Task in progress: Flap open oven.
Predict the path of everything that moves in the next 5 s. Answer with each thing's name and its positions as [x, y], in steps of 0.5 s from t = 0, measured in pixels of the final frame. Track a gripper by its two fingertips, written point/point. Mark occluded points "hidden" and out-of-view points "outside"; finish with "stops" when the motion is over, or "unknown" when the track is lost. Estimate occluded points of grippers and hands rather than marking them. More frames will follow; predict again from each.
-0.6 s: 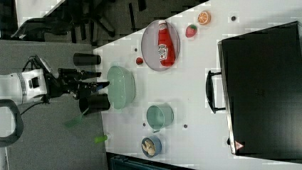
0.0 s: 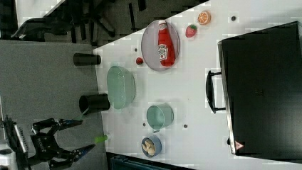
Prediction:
oven door with black handle: [225, 93] [225, 93] [225, 93] [225, 93] [225, 93] [225, 93] [225, 93] [225, 93] [221, 92] [214, 91] [213, 90]
black robot gripper: [83, 122]/[95, 145] [98, 125]/[103, 135] [120, 125]/[123, 129] [152, 116]/[154, 120] [186, 105]/[186, 106] [210, 97]/[208, 97] [216, 96]/[214, 96] [222, 95]/[219, 95] [218, 94]/[216, 94] [205, 94]/[203, 94] [203, 95]/[201, 95]

